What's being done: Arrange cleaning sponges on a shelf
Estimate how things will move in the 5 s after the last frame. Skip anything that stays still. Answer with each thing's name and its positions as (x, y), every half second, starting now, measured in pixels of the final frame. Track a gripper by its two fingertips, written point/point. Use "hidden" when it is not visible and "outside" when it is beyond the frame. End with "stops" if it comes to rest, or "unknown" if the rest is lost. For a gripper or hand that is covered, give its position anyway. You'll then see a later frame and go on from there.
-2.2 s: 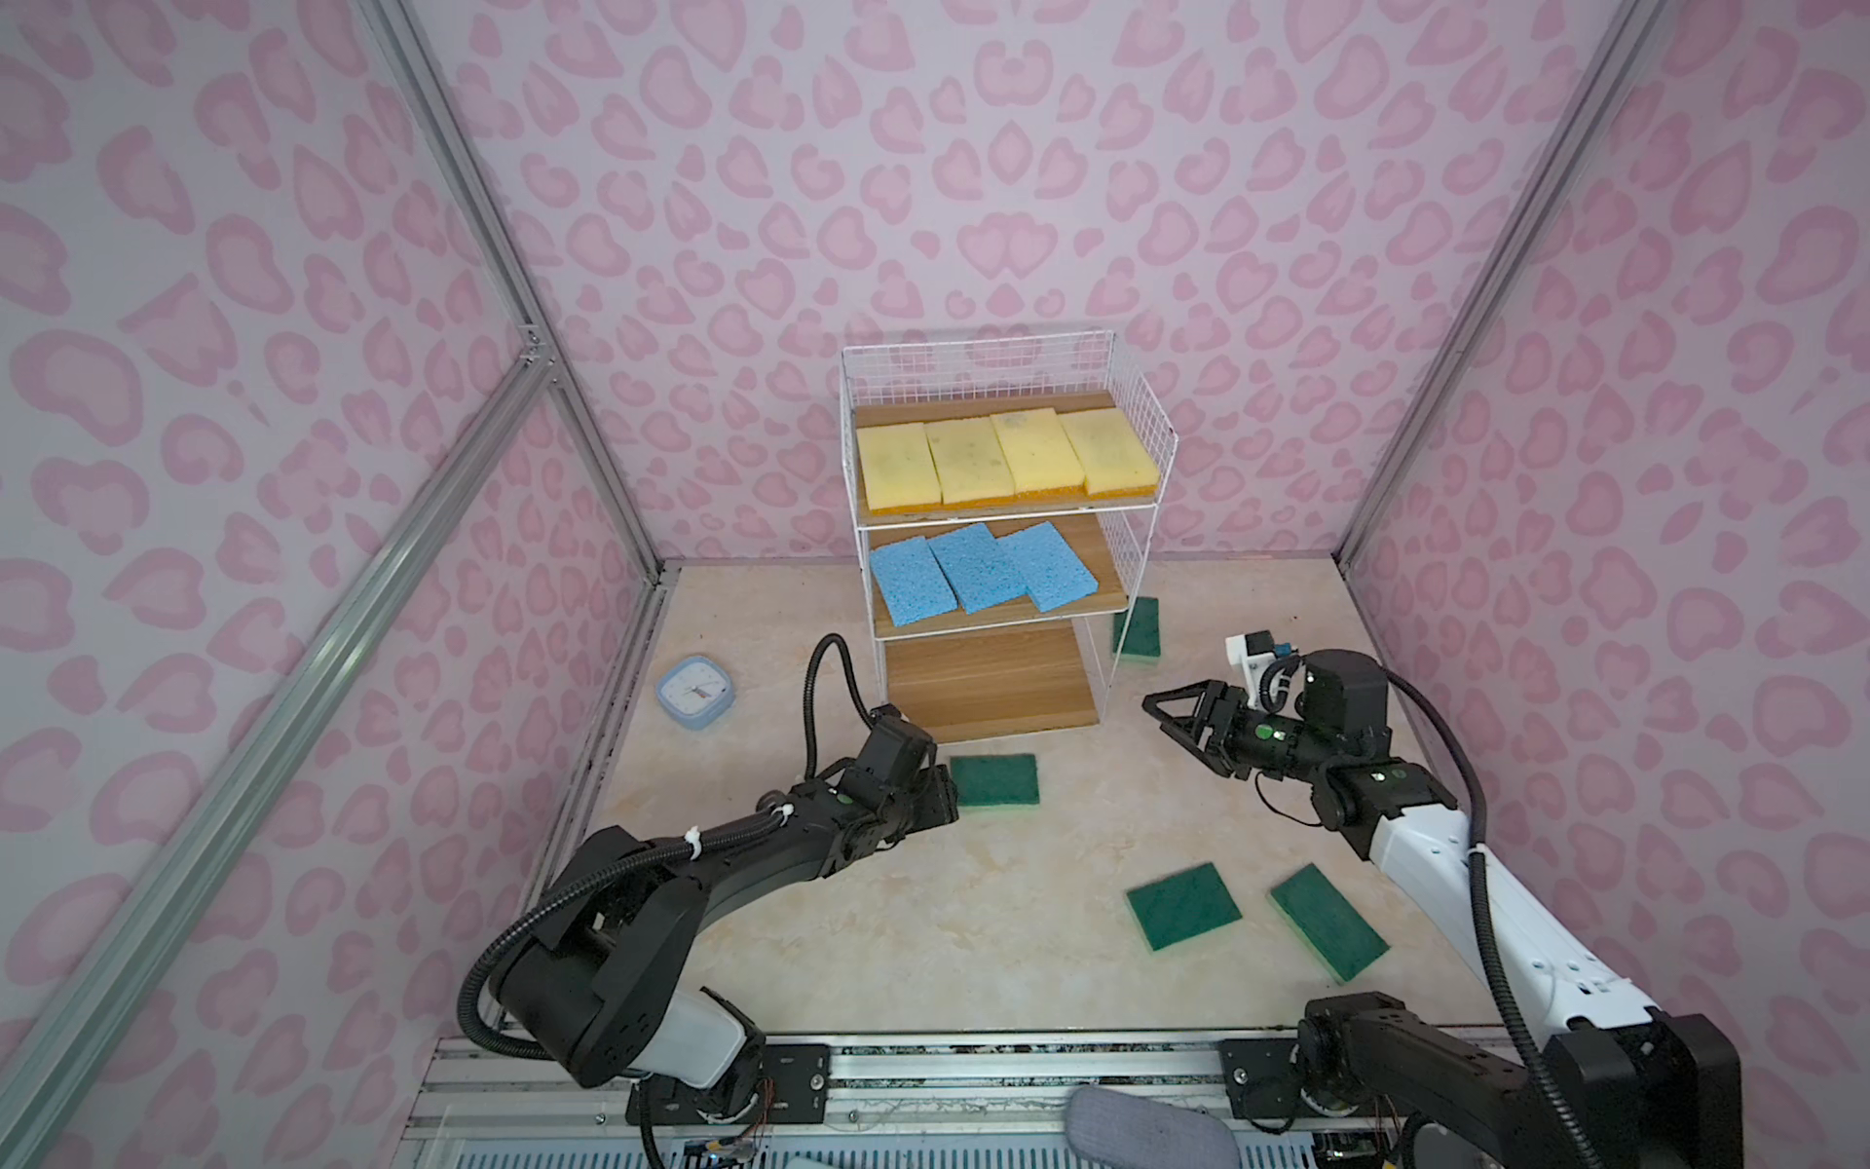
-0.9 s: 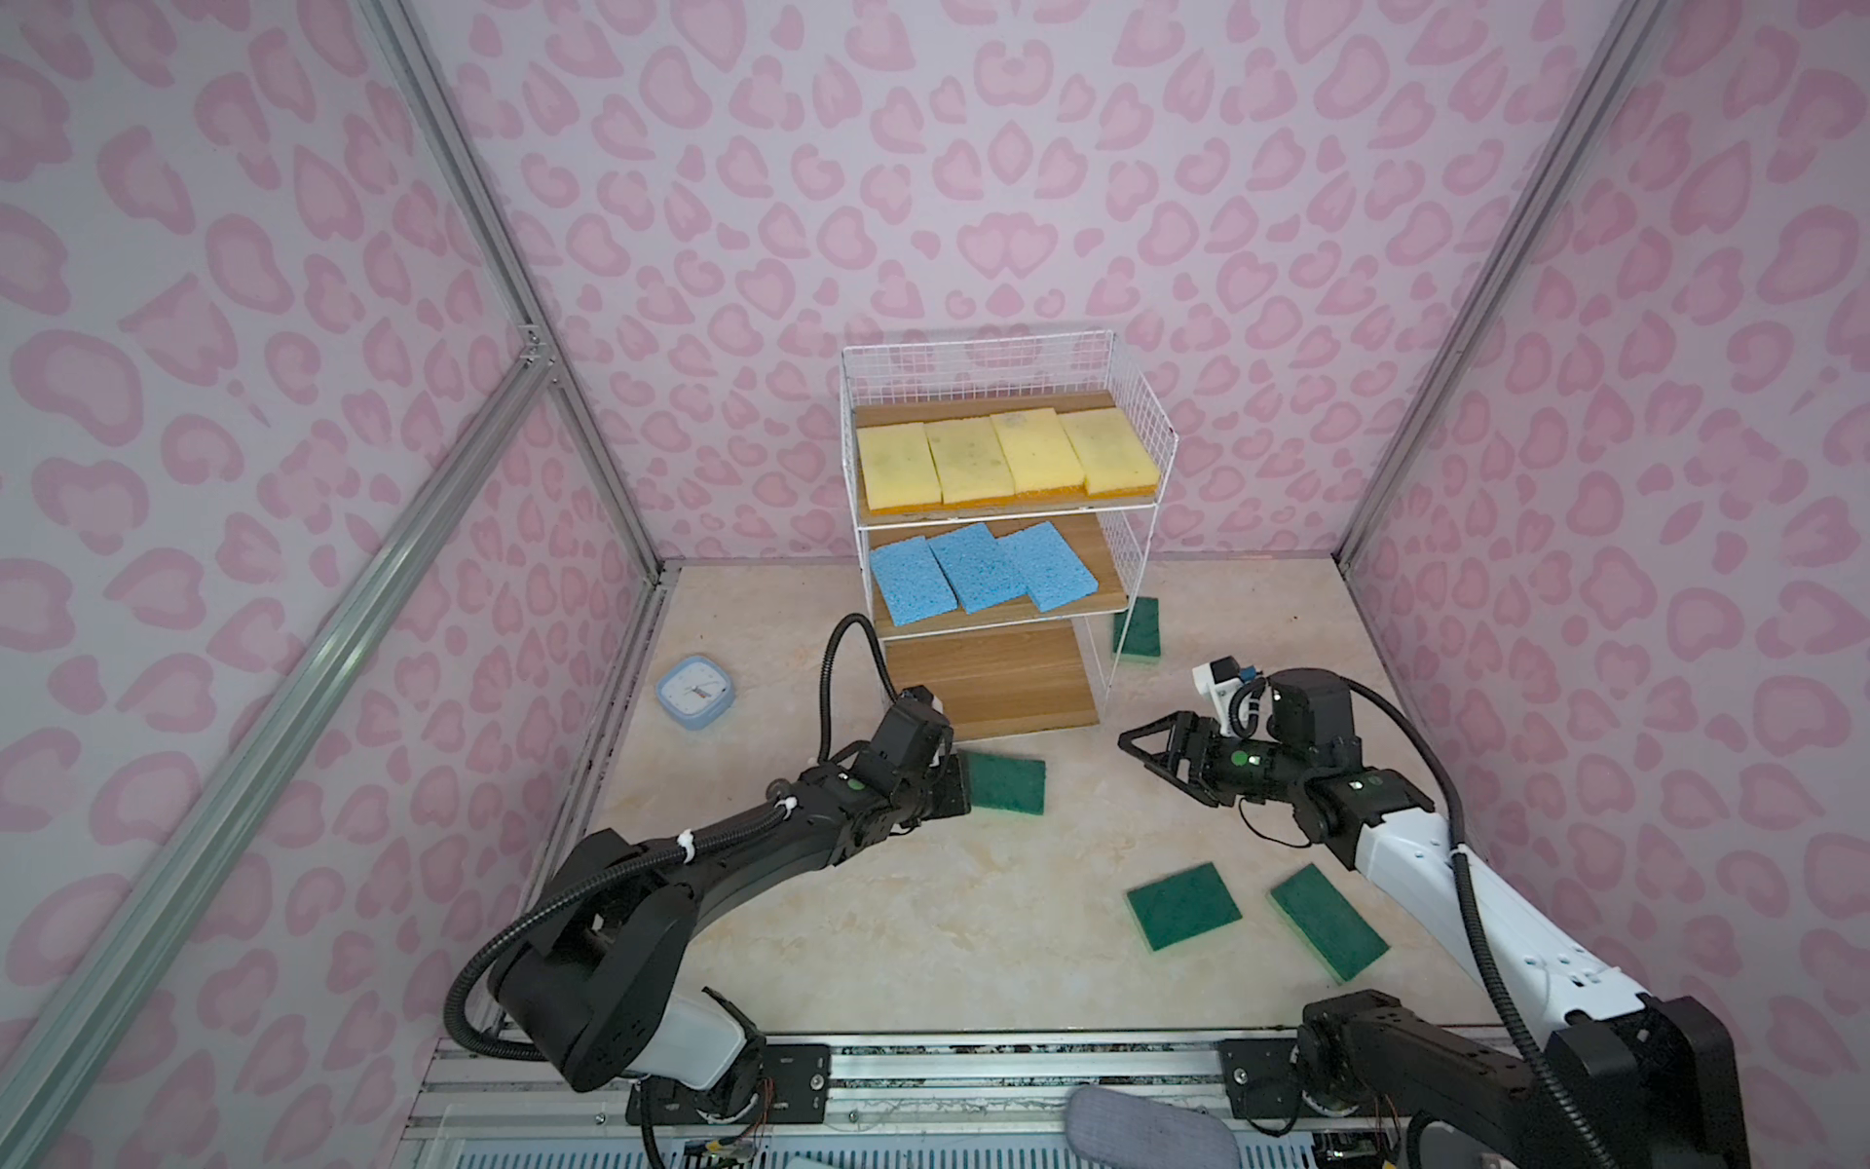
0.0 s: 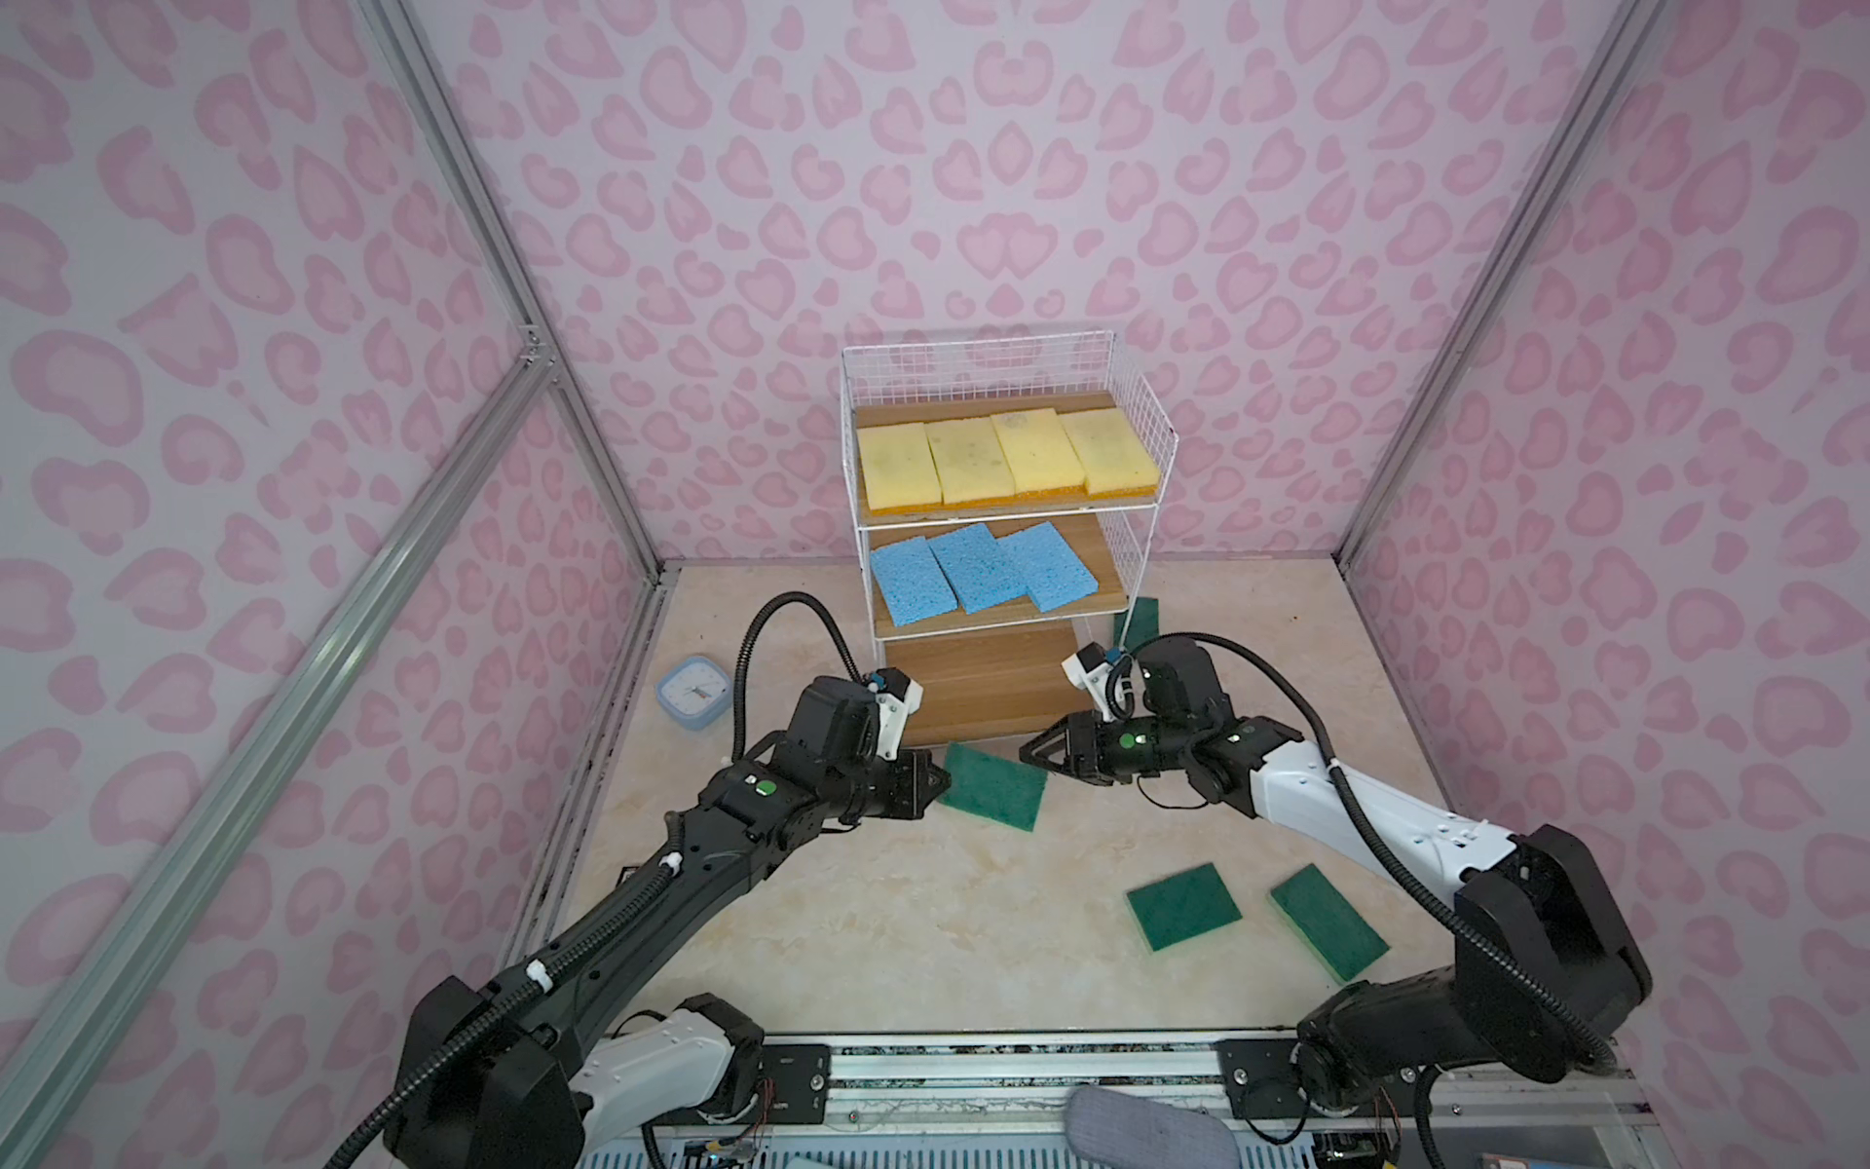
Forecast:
green sponge: (993, 786) (988, 783) (986, 779) (985, 774) (978, 759) (963, 729) (947, 699) (927, 690) (916, 694) stops
robot's left gripper: (946, 780)/(949, 780) (943, 775)/(945, 775) (943, 773)/(945, 773) (939, 766)/(942, 766) (942, 768)/(944, 768) (861, 775)/(928, 771) (800, 803)/(873, 793) (791, 812)/(864, 800) stops
robot's right gripper: (1020, 754)/(1034, 759) (1019, 760)/(1020, 760) (1012, 760)/(1025, 765) (1017, 763)/(1035, 768) (1020, 765)/(1024, 767) (1026, 766)/(1027, 767) (987, 717)/(988, 719) (956, 702)/(957, 703) (943, 708)/(944, 710) (921, 715)/(930, 730) (917, 699)/(936, 729)

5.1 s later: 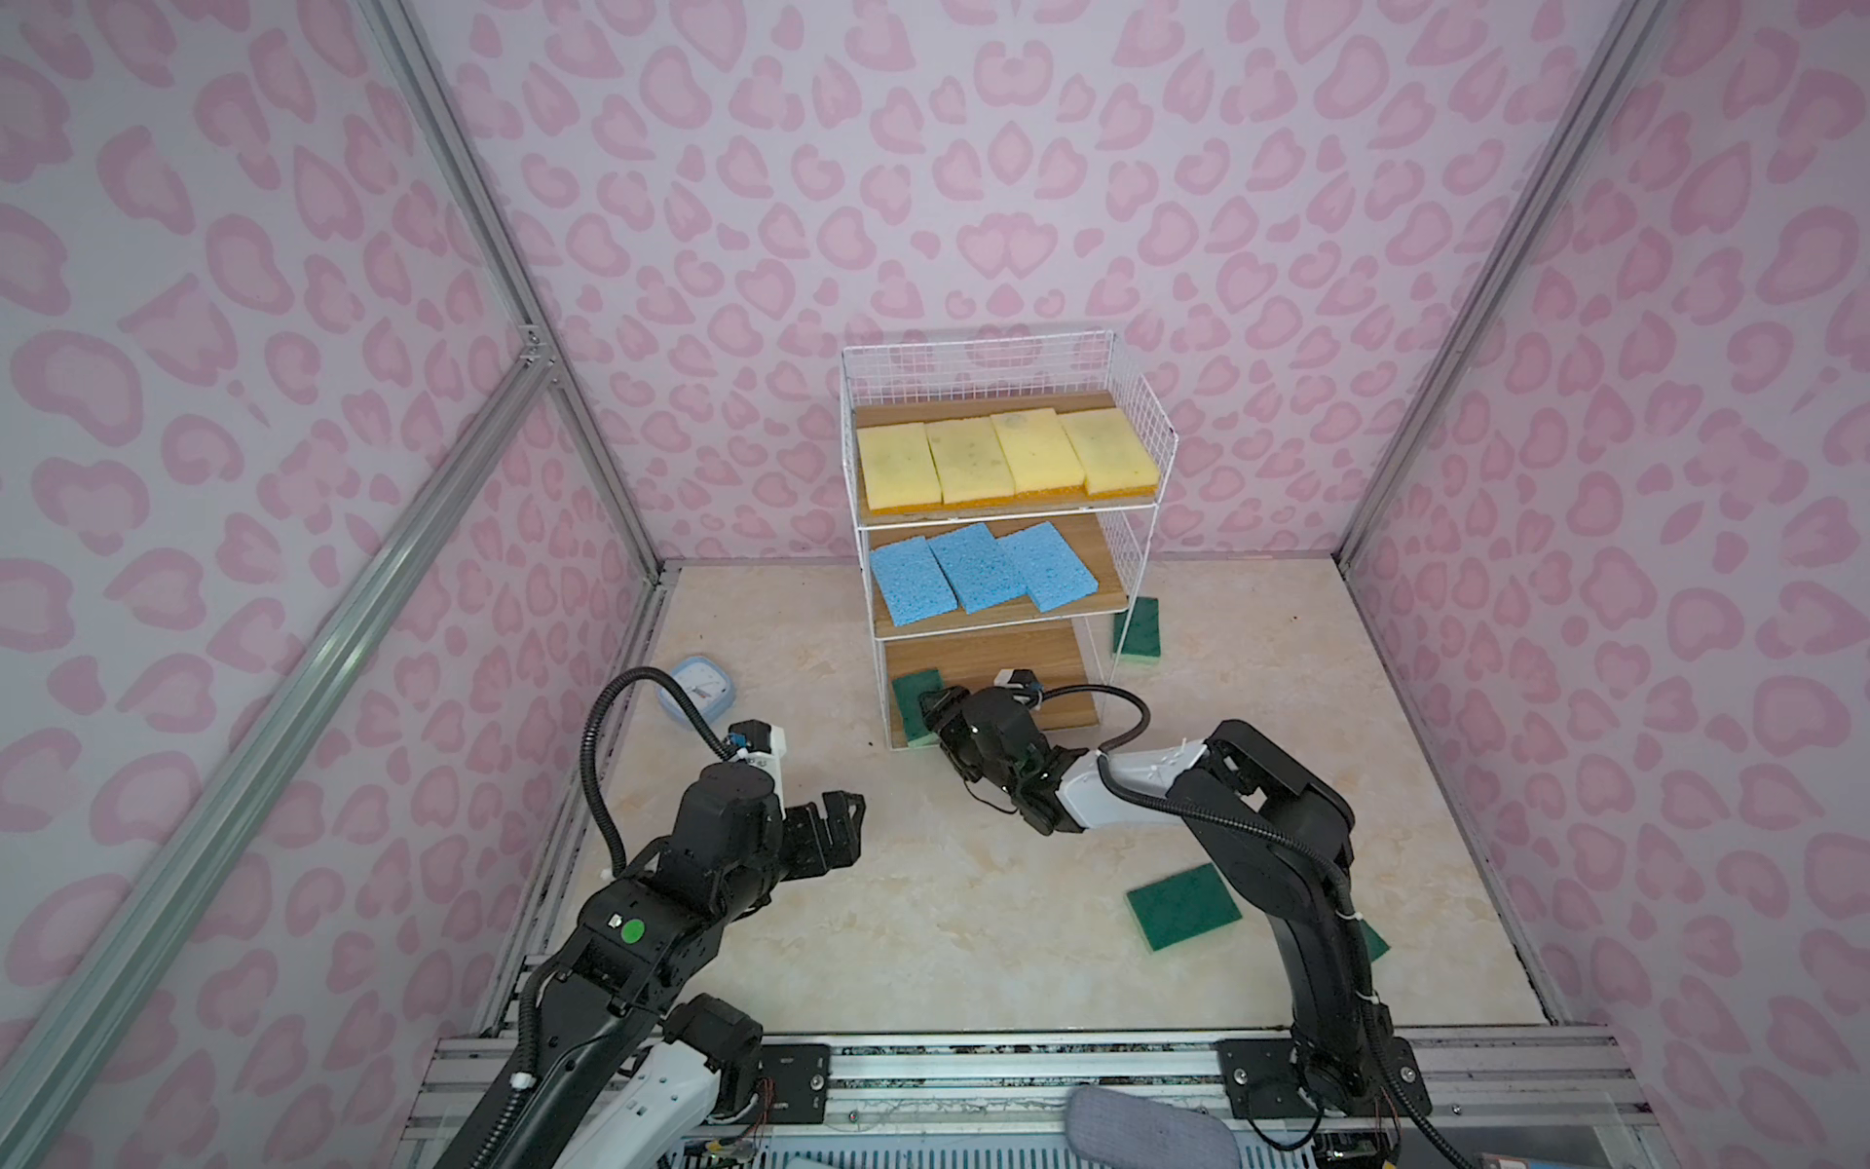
green sponge: (1183, 906) (1183, 906) (1183, 906) (1183, 906) (1183, 906) (1183, 906) (1184, 906) (1185, 904) (1151, 886) (1063, 846) (985, 819)
robot's left gripper: (788, 814)/(862, 801) (791, 816)/(864, 803) (791, 817)/(865, 803) (793, 817)/(867, 803) (887, 832)/(949, 830) (1022, 854)/(1085, 860) (1108, 865)/(1153, 870) (1128, 897)/(1155, 900) (1129, 891)/(1131, 892) (1013, 835)/(1016, 836) (932, 809)/(934, 809)
robot's right gripper: (921, 696)/(943, 729) (905, 721)/(922, 740) (892, 703)/(922, 739) (906, 729)/(953, 760) (1007, 743)/(1051, 771) (1177, 760)/(1209, 801) (1213, 778)/(1237, 822) (1217, 781)/(1240, 824) (1212, 786)/(1236, 828) (1129, 772)/(1150, 795) (1005, 723)/(1020, 733)

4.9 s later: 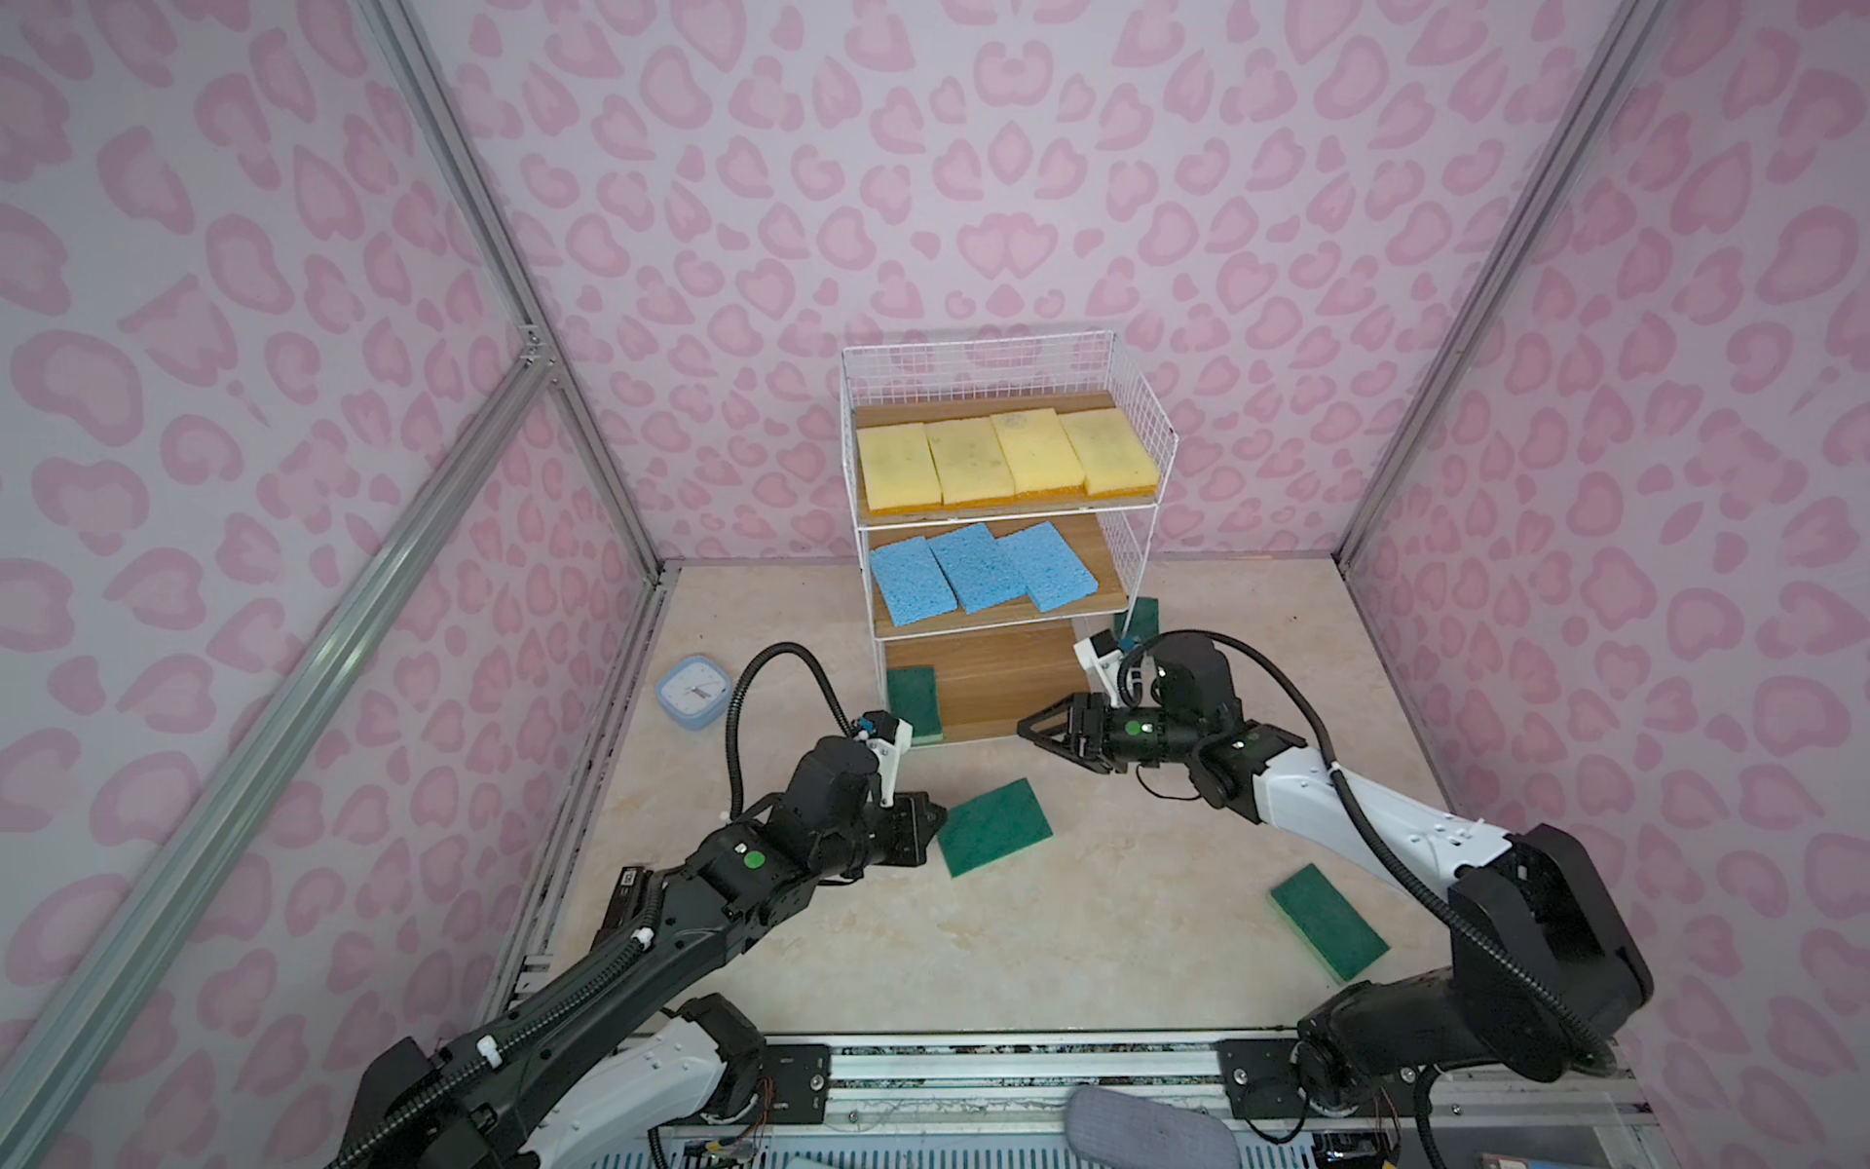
green sponge: (991, 827) (961, 789) (956, 784) (954, 787) (964, 787) (983, 746) (990, 703) (982, 694) stops
robot's left gripper: (943, 815)/(945, 815) (913, 783)/(915, 782) (906, 775)/(908, 774) (904, 768)/(906, 767) (867, 760)/(908, 754) (811, 789)/(872, 783) (814, 801)/(876, 798) stops
robot's right gripper: (1021, 727)/(1036, 738) (975, 728)/(991, 740) (969, 732)/(975, 738) (972, 735)/(974, 737) (1000, 767)/(1001, 768) (1041, 742)/(1041, 744) (1035, 681)/(1036, 683) (1020, 680)/(1022, 684) stops

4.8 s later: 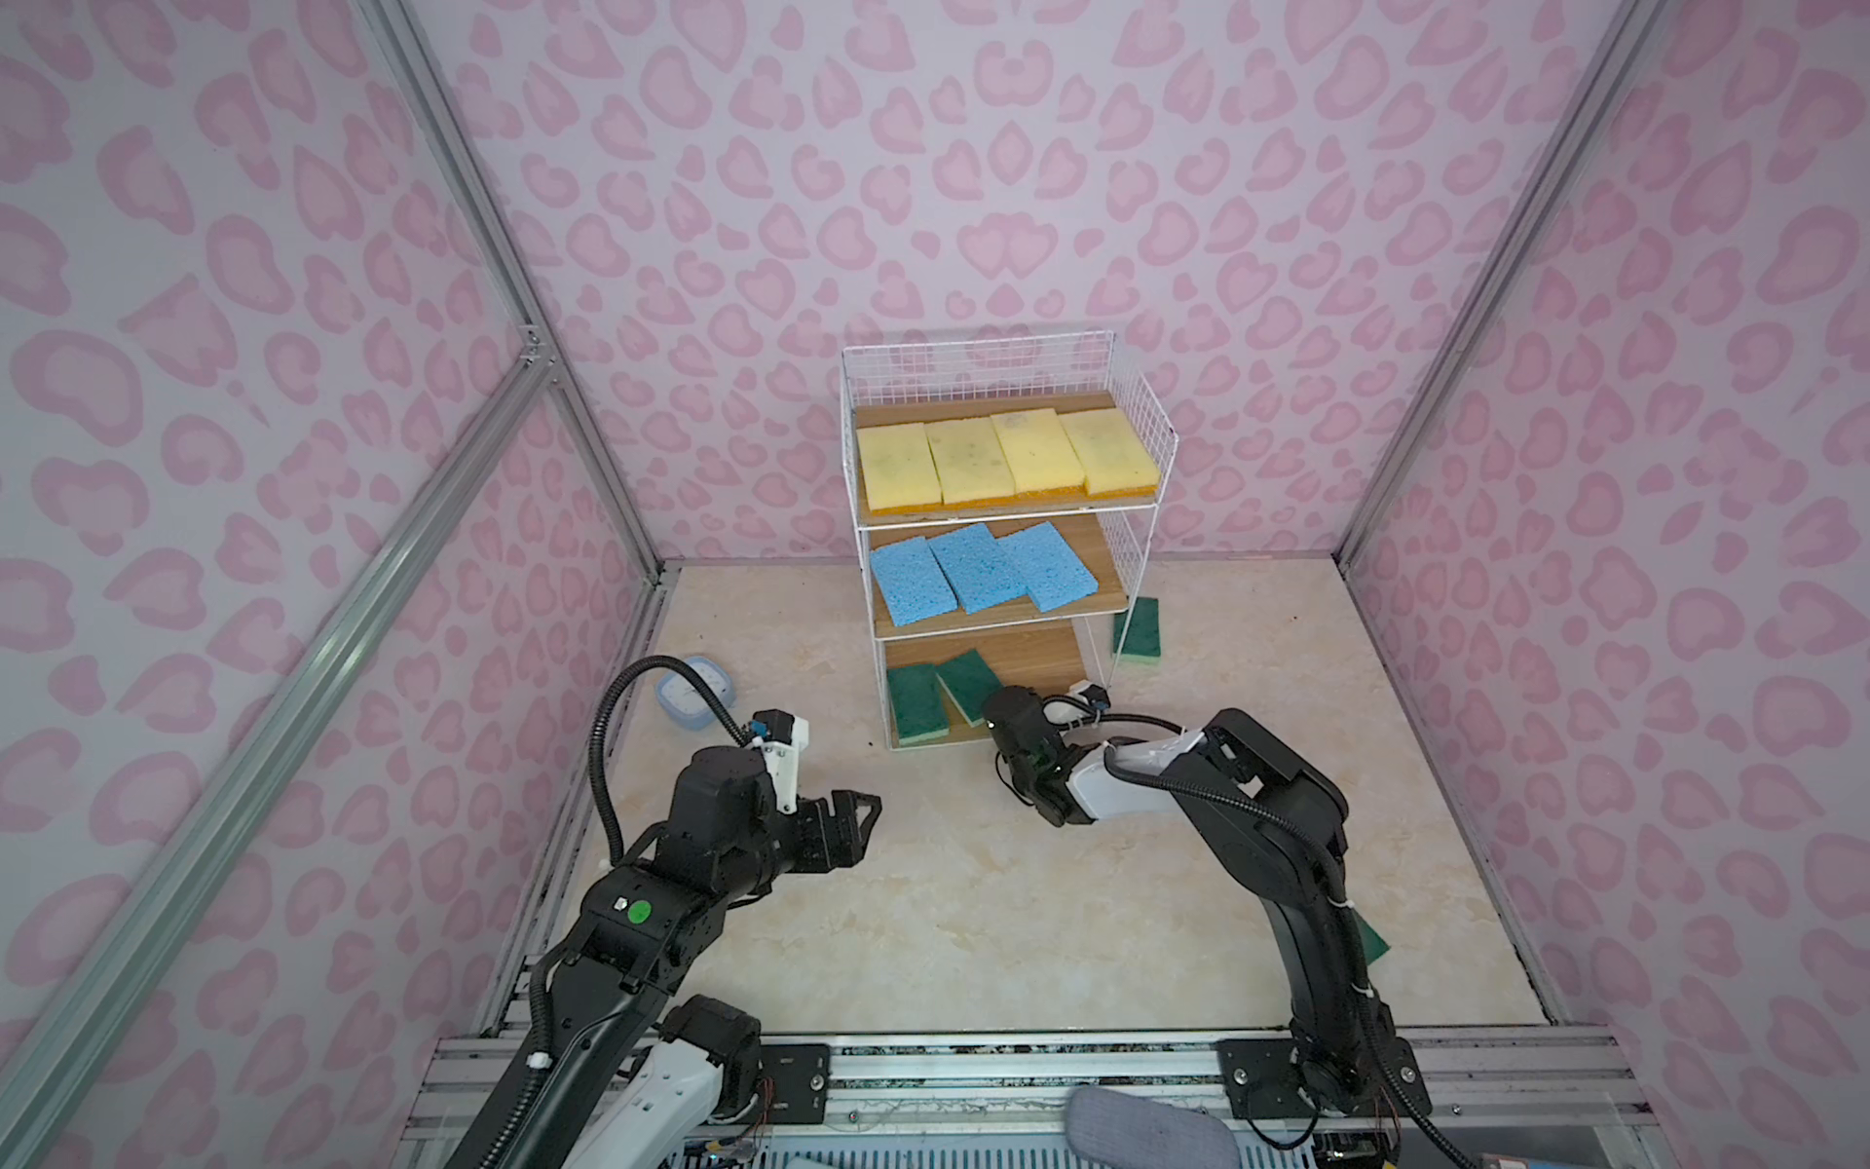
green sponge: (1137, 628) (1137, 628) (1137, 628) (1137, 628) (1137, 628) (1137, 628) (1137, 628) (1137, 628) (1137, 627) (1145, 627) (1156, 665)
robot's left gripper: (819, 806)/(879, 804) (817, 806)/(879, 804) (816, 805)/(877, 803) (815, 805)/(876, 802) (811, 806)/(874, 802) (812, 809)/(875, 800) (823, 773)/(893, 758) (820, 766)/(891, 753) (816, 768)/(888, 754) (812, 765)/(884, 752) (810, 800)/(880, 786)
robot's right gripper: (1014, 691)/(1016, 697) (1005, 691)/(1014, 710) (991, 709)/(998, 724) (978, 699)/(991, 726) (988, 688)/(1012, 717) (1123, 715)/(1142, 739) (1174, 674)/(1192, 705) (1155, 638)/(1172, 660) (1141, 635)/(1156, 651) (1152, 647)/(1153, 648) (1182, 673)/(1183, 674)

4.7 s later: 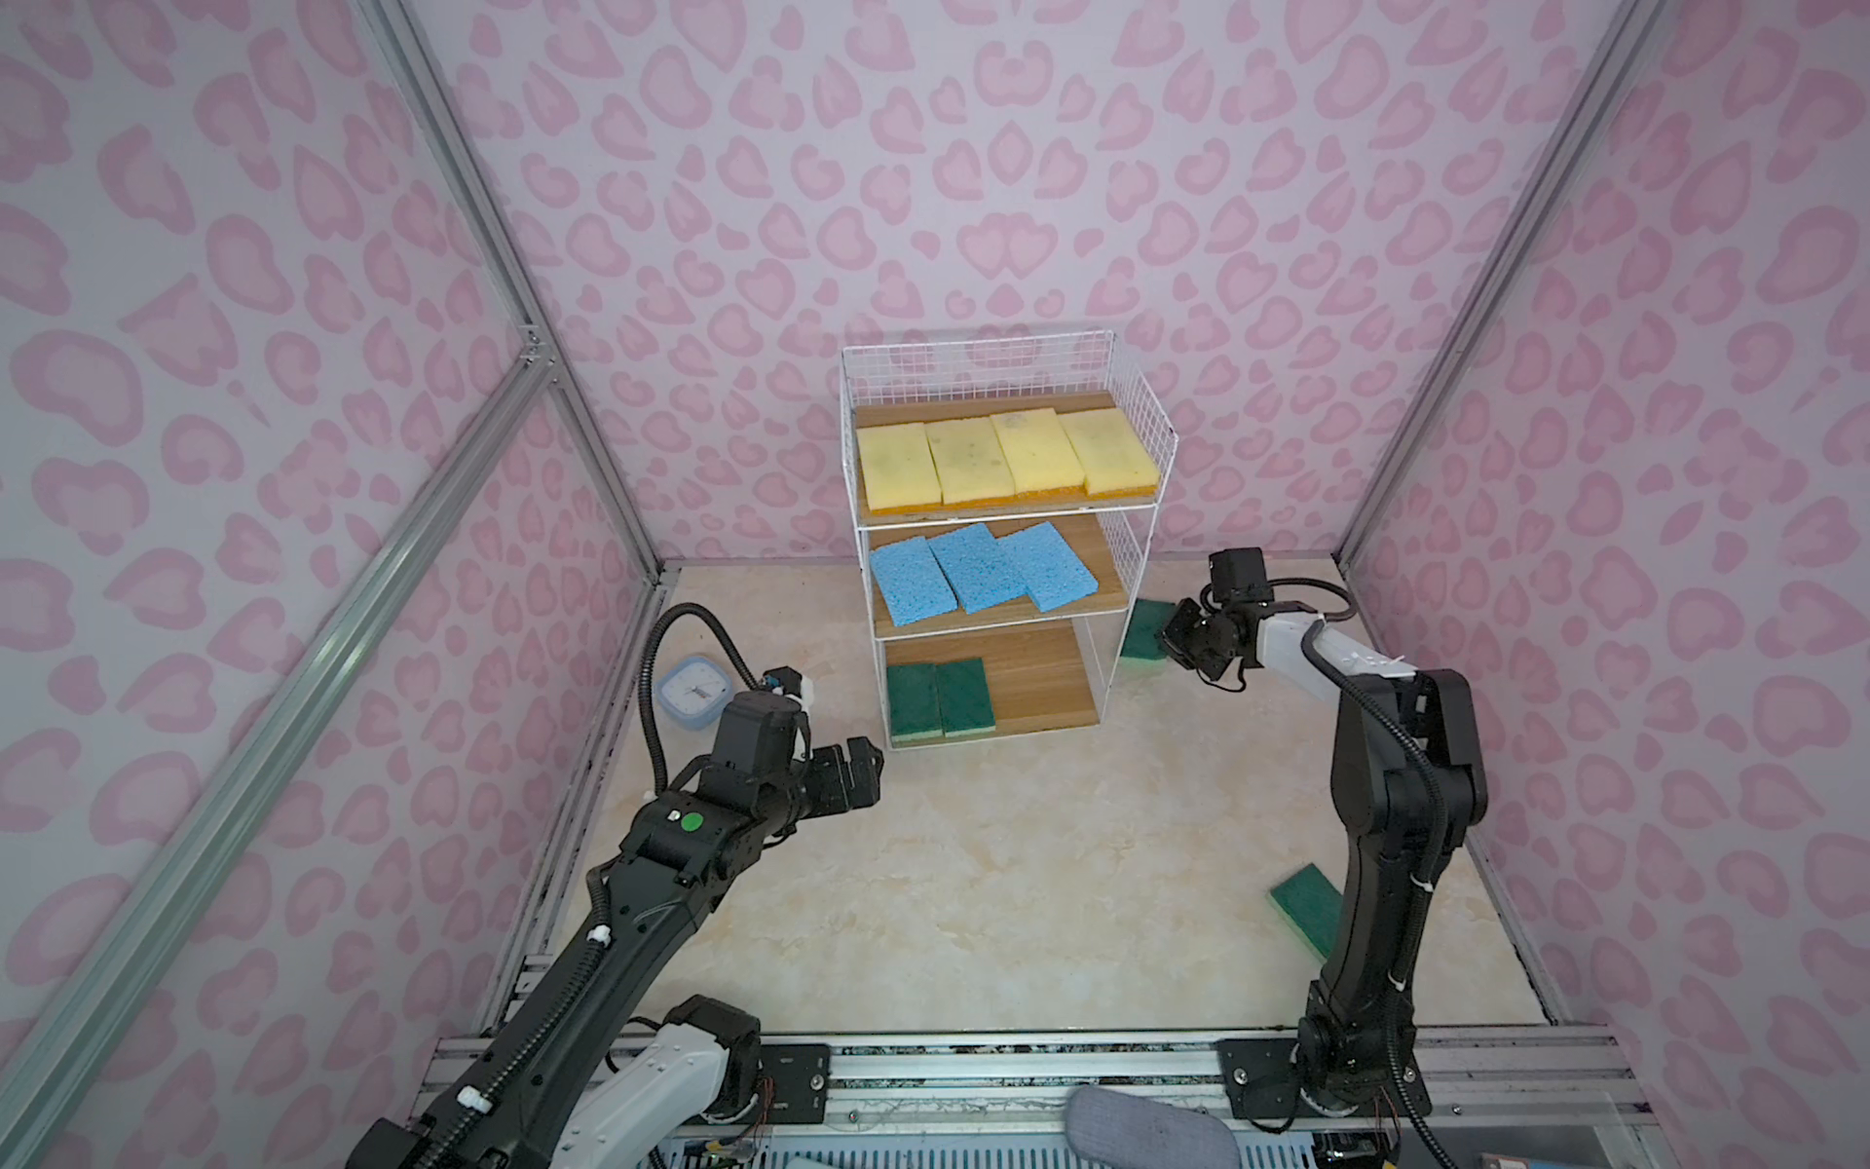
green sponge: (1151, 628) (1160, 689) (1121, 750) (1061, 741) (1017, 713) stops
robot's left gripper: (808, 770)/(881, 758) (814, 819)/(883, 803) (822, 855)/(890, 835) stops
robot's right gripper: (1162, 645)/(1163, 646) (1192, 707)/(1192, 708) (1142, 794)/(1143, 794) (1084, 761)/(1085, 761) (1043, 730)/(1044, 730) (1045, 716)/(1046, 716) (1029, 713)/(1061, 722) (1055, 768)/(1084, 782) (1040, 755)/(1052, 775) (1040, 741)/(1045, 758) (1047, 725)/(1049, 732)

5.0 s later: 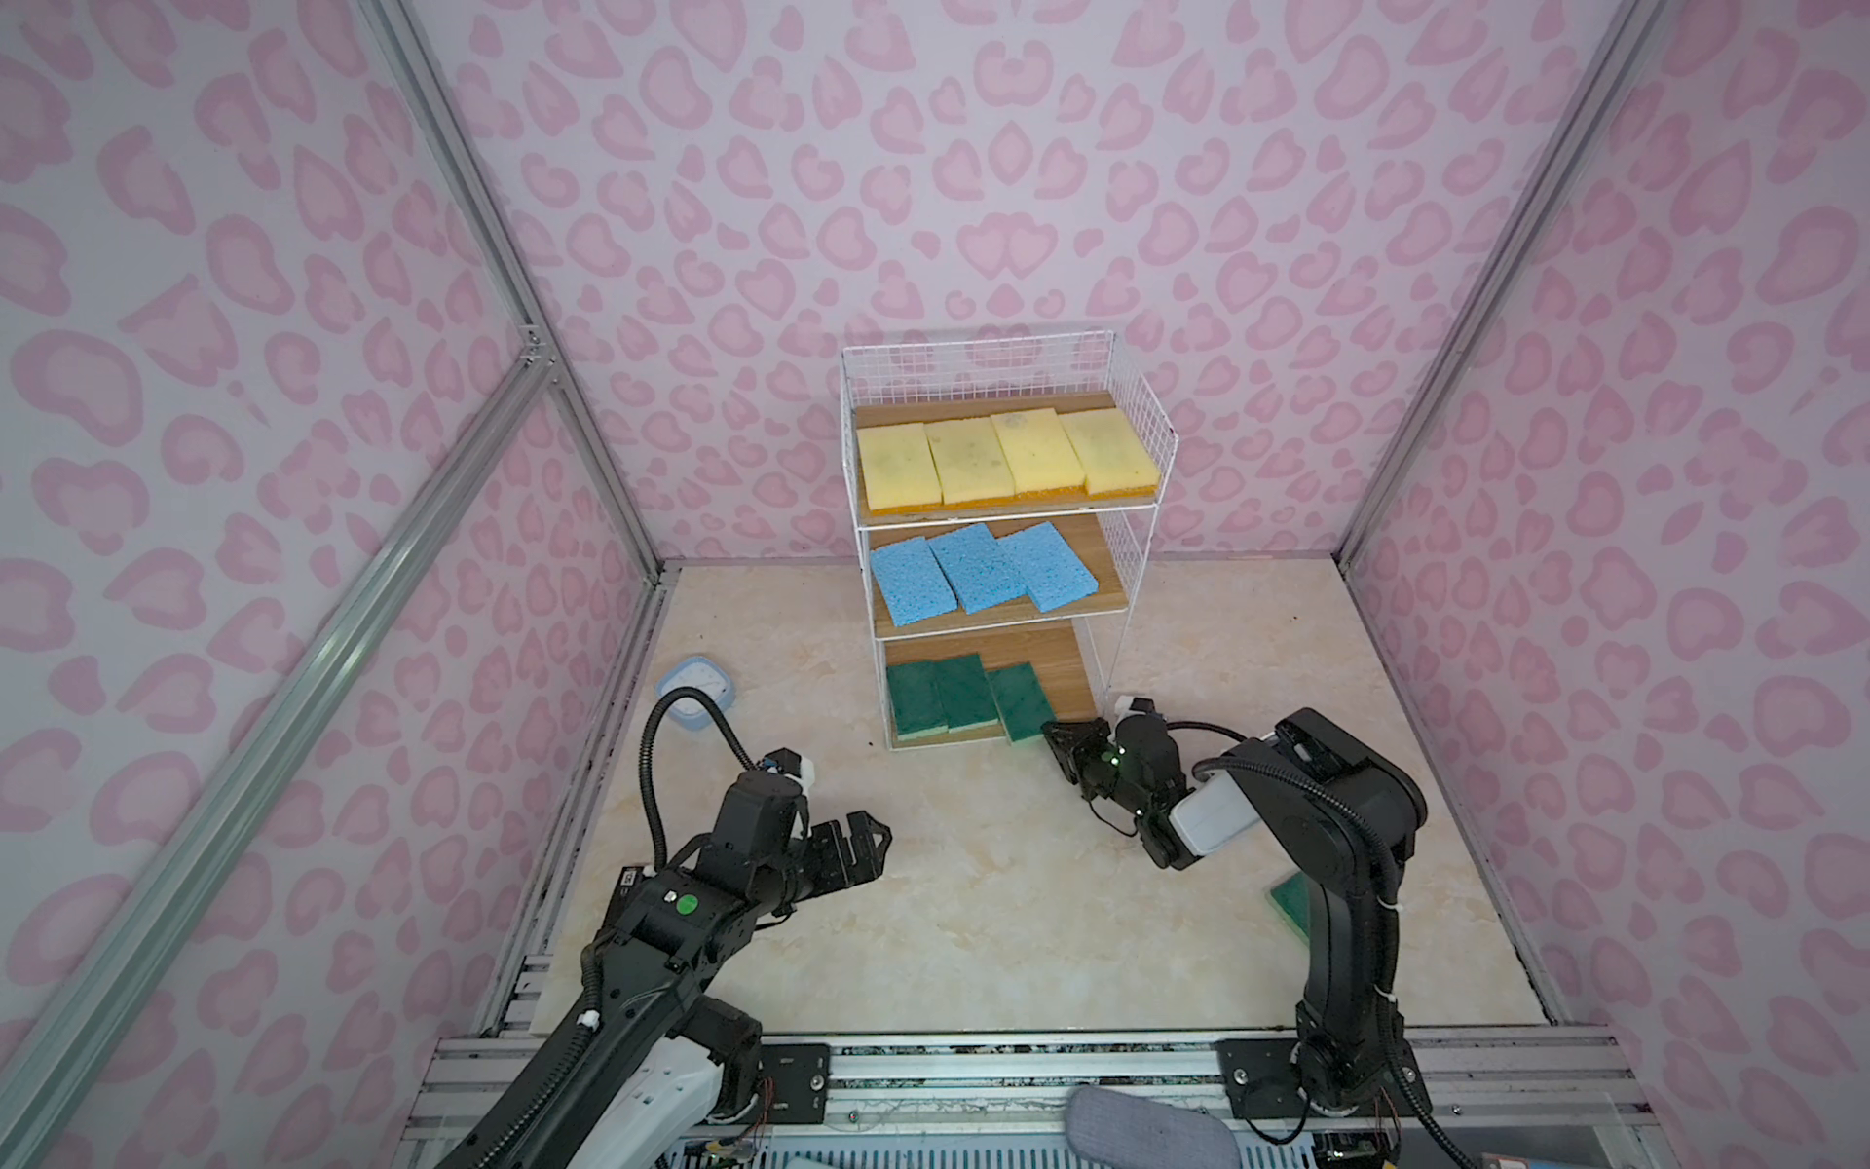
green sponge: (1020, 701) (1035, 693) (1020, 669) (1019, 675) (1007, 674) (1003, 668) (1005, 662) stops
white wire shelf with wooden tiers: (996, 544) (996, 544) (996, 544) (992, 542) (979, 537) (969, 533) stops
robot's right gripper: (1047, 725)/(1049, 731) (1062, 722)/(1063, 724) (1046, 692)/(1046, 693) (1044, 698)/(1045, 699) (1029, 703)/(1030, 704) (1025, 689)/(1025, 691) (1020, 684)/(1021, 685) (1044, 651)/(1045, 652) (1032, 690)/(1032, 691) (1028, 662)/(1029, 663) (1025, 670)/(1025, 671)

